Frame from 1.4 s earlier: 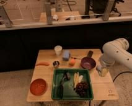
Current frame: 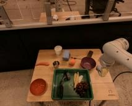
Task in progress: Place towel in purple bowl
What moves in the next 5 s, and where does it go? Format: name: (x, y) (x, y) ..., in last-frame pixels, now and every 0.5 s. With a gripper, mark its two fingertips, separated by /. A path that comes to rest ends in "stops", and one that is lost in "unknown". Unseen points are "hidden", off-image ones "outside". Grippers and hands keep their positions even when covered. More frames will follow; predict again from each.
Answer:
small blue-gray towel: (100, 70) (100, 70) (100, 70) (100, 70) (100, 70) (100, 70) (100, 70) (100, 70) (100, 70) (100, 71) (101, 73)
robot's right gripper: (101, 75)/(97, 61) (101, 75)/(97, 61) (102, 75)/(98, 61) (104, 74)/(100, 61) (103, 74)/(101, 61) (102, 74)/(100, 61) (103, 71)/(102, 58) (101, 72)/(100, 60) (100, 74)/(99, 62) (99, 74)/(98, 64) (99, 71)/(98, 68)

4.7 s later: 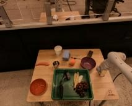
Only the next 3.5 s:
small blue-gray towel: (100, 71) (101, 72) (102, 68) (100, 65) (95, 64) (89, 62) (87, 63) (86, 63)
robot's right gripper: (99, 73)/(98, 66) (99, 70)/(99, 68) (99, 68)/(99, 67) (99, 62)/(99, 61) (94, 61)/(93, 60) (87, 65)/(86, 59) (87, 67)/(85, 56) (88, 67)/(86, 55)

